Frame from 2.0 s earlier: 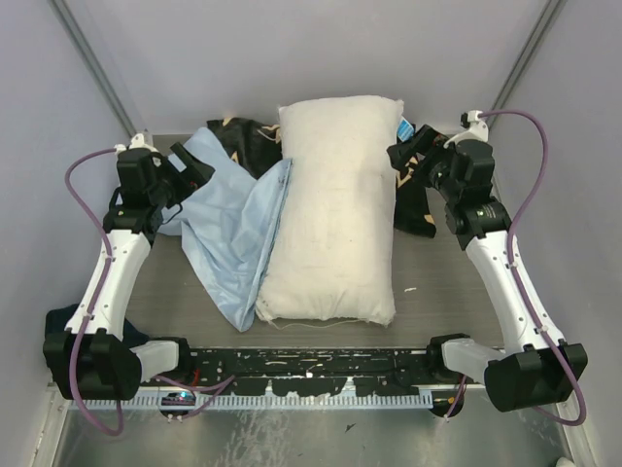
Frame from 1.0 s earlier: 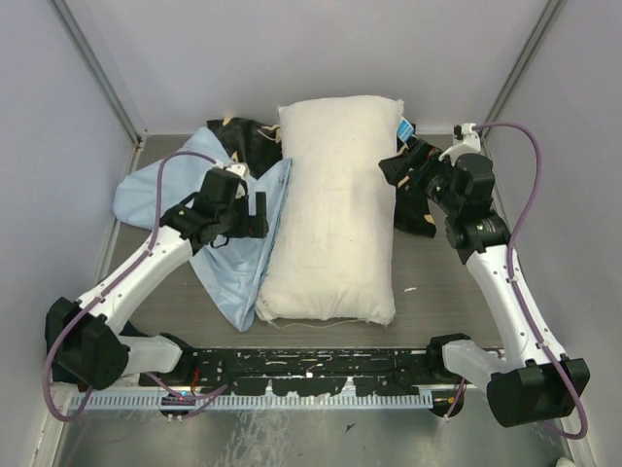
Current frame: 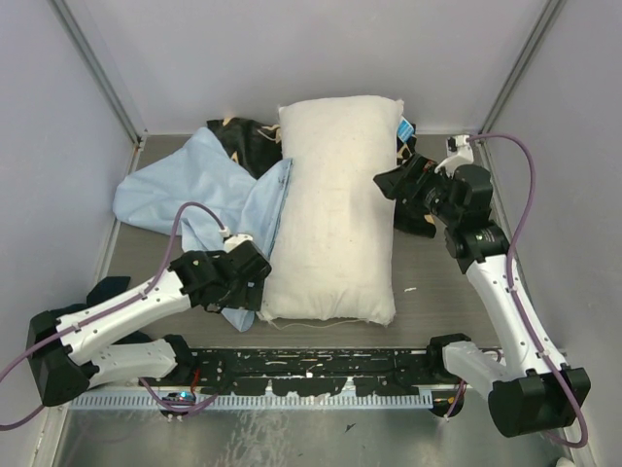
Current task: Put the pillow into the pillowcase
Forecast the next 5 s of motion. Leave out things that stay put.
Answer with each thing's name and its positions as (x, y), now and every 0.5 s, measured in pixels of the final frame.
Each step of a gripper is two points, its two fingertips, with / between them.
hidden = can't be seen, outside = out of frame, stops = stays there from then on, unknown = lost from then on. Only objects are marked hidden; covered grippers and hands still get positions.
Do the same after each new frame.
white pillow: (335, 212) (335, 212) (335, 212) (354, 205) (373, 197) (381, 201) (383, 210) (383, 210) (389, 212) (398, 213) (398, 213)
robot's left gripper: (219, 297)/(254, 301) (227, 288)/(262, 290) (221, 282)/(256, 281) (216, 281)/(252, 280) (217, 280)/(252, 279) (216, 280)/(251, 279) (216, 280)/(251, 279) (216, 278)/(251, 277) (217, 275)/(252, 274) (226, 278)/(260, 280) (225, 302)/(259, 309)
robot's right gripper: (376, 178)/(402, 186) (344, 227)/(372, 230) (333, 274)/(365, 274) (345, 267)/(346, 267) (429, 222)/(431, 224) (449, 229)/(468, 236) (394, 198)/(422, 208) (338, 255)/(363, 259) (401, 248)/(427, 262) (403, 252)/(429, 266) (398, 251)/(424, 264)

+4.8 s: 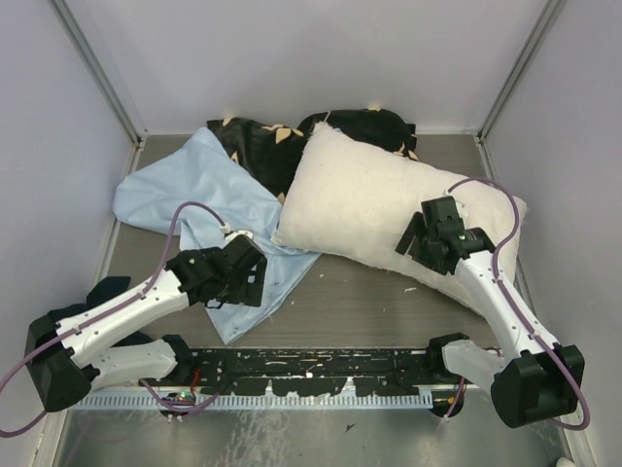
robot's left gripper: (222, 292)/(256, 297) (223, 320)/(257, 327) (210, 332)/(244, 334) (212, 327)/(239, 328) (220, 326)/(247, 328) (232, 329)/(234, 329) (238, 312)/(238, 312) (238, 309)/(238, 309) (238, 306)/(238, 306) (241, 300)/(241, 300) (236, 283)/(236, 283)
robot's right gripper: (401, 251)/(427, 265) (396, 251)/(422, 264) (393, 252)/(419, 264) (393, 252)/(419, 264) (393, 252)/(418, 264) (392, 252)/(418, 264) (392, 252)/(418, 263) (345, 198)/(376, 200) (317, 189)/(349, 186) (341, 197)/(342, 197) (363, 190)/(364, 189)

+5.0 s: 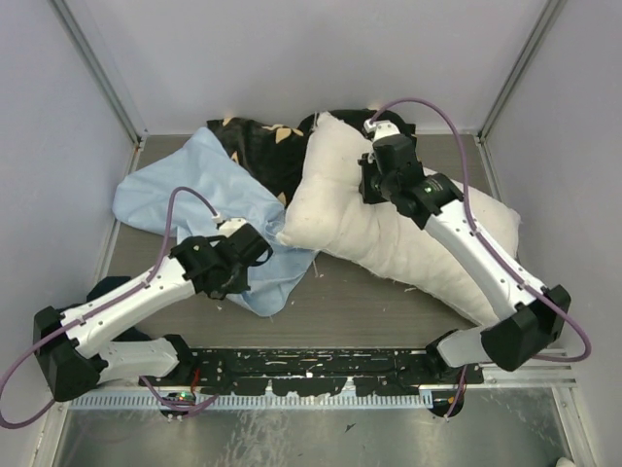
white pillow: (399, 221) (387, 246) (376, 272) (374, 289) (373, 291) (370, 284) (366, 291) (360, 297) (357, 290) (359, 279) (348, 284)
light blue pillowcase: (217, 221) (213, 217) (209, 213) (210, 211) (212, 210) (210, 210) (210, 210) (208, 209) (206, 206) stops
robot's left gripper: (236, 285)/(236, 285) (239, 256)/(239, 256) (230, 245)/(230, 245) (220, 235)/(220, 235) (212, 240)/(212, 240) (212, 260)/(212, 260) (213, 259)/(213, 259) (217, 253)/(217, 253) (217, 266)/(217, 266) (218, 268)/(218, 268) (218, 261)/(218, 261)
robot's right gripper: (362, 189)/(363, 189) (360, 223)/(361, 223) (348, 266)/(349, 265) (340, 290)/(341, 289) (331, 289)/(332, 289) (327, 276)/(328, 275) (322, 294)/(323, 293) (313, 303)/(313, 302) (302, 270)/(303, 270) (308, 260)/(309, 259) (292, 280)/(293, 280)

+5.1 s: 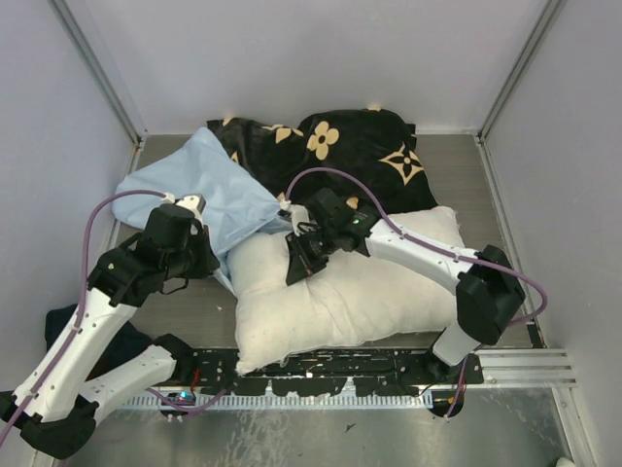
white pillow: (346, 285) (331, 285) (338, 271) (347, 258) (353, 247) (354, 245) (354, 245) (355, 247) (354, 248) (355, 244) (356, 239)
robot's left gripper: (217, 262)/(217, 262) (216, 266)/(216, 266) (220, 267)/(220, 267) (220, 267)/(220, 267) (228, 260)/(228, 260) (234, 260)/(234, 260) (241, 266)/(241, 266) (244, 267)/(244, 267) (241, 267)/(241, 267) (238, 264)/(238, 264) (244, 248)/(244, 248)
robot's right gripper: (288, 283)/(289, 283) (266, 280)/(267, 279) (270, 241)/(271, 241) (288, 222)/(289, 222) (299, 206)/(300, 206) (305, 197)/(307, 196) (294, 202)/(312, 200) (284, 234)/(305, 224) (275, 267)/(297, 253) (279, 245)/(280, 244) (279, 215)/(280, 214)

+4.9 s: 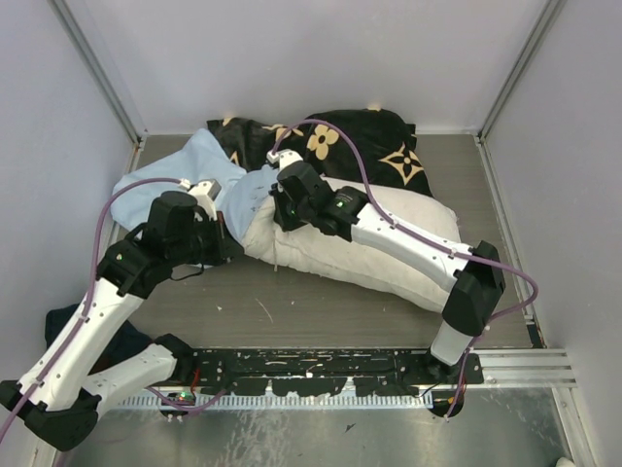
white pillow: (356, 239) (354, 236) (354, 233) (357, 226) (356, 227) (356, 228) (356, 231) (357, 235) (360, 241) (363, 246) (363, 245)
light blue pillowcase: (196, 196) (195, 194) (197, 193) (206, 196) (204, 198) (203, 200) (203, 200) (205, 204) (207, 216) (208, 225) (208, 225)
robot's left gripper: (243, 249)/(243, 249) (249, 235)/(249, 235) (261, 229)/(261, 229) (288, 201)/(288, 201) (292, 220)/(292, 220) (293, 222)/(293, 222) (297, 204)/(297, 204) (309, 216)/(309, 216) (316, 234)/(316, 234) (316, 239)/(316, 239) (316, 239)/(316, 239)
robot's right gripper: (279, 216)/(280, 216) (279, 200)/(280, 200) (283, 192)/(284, 191) (282, 179)/(283, 179) (277, 183)/(278, 183) (277, 175)/(278, 175) (267, 167)/(268, 167) (274, 168)/(289, 169) (326, 186)/(343, 184) (332, 276)/(345, 270) (339, 307)/(356, 302)

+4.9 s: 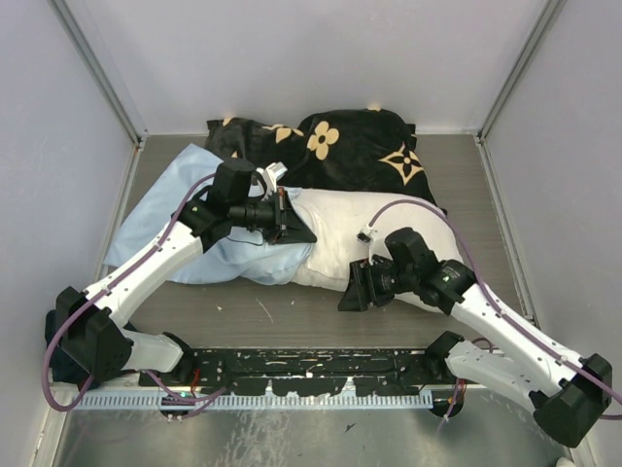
white pillow: (363, 246) (362, 239) (362, 206) (362, 178) (358, 167) (350, 165) (338, 183) (339, 190) (340, 194) (338, 186) (336, 163)
light blue pillowcase: (208, 225) (208, 225) (210, 211) (223, 190) (229, 183) (226, 178) (218, 185) (218, 185) (218, 185) (218, 182) (217, 173)
robot's left gripper: (316, 239)/(316, 239) (316, 240)/(316, 240) (309, 204)/(309, 204) (297, 134)/(297, 134) (304, 111)/(304, 111) (302, 100)/(302, 100) (305, 124)/(305, 124) (302, 119)/(302, 119) (302, 118)/(302, 118) (301, 117)/(301, 117) (295, 90)/(295, 90)
robot's right gripper: (339, 306)/(355, 301) (348, 272)/(348, 272) (344, 204)/(345, 204) (334, 151)/(335, 151) (314, 139)/(315, 139) (300, 140)/(301, 140) (289, 157)/(296, 158) (324, 148)/(344, 146) (321, 193)/(343, 187) (313, 173)/(313, 173) (299, 128)/(299, 128)

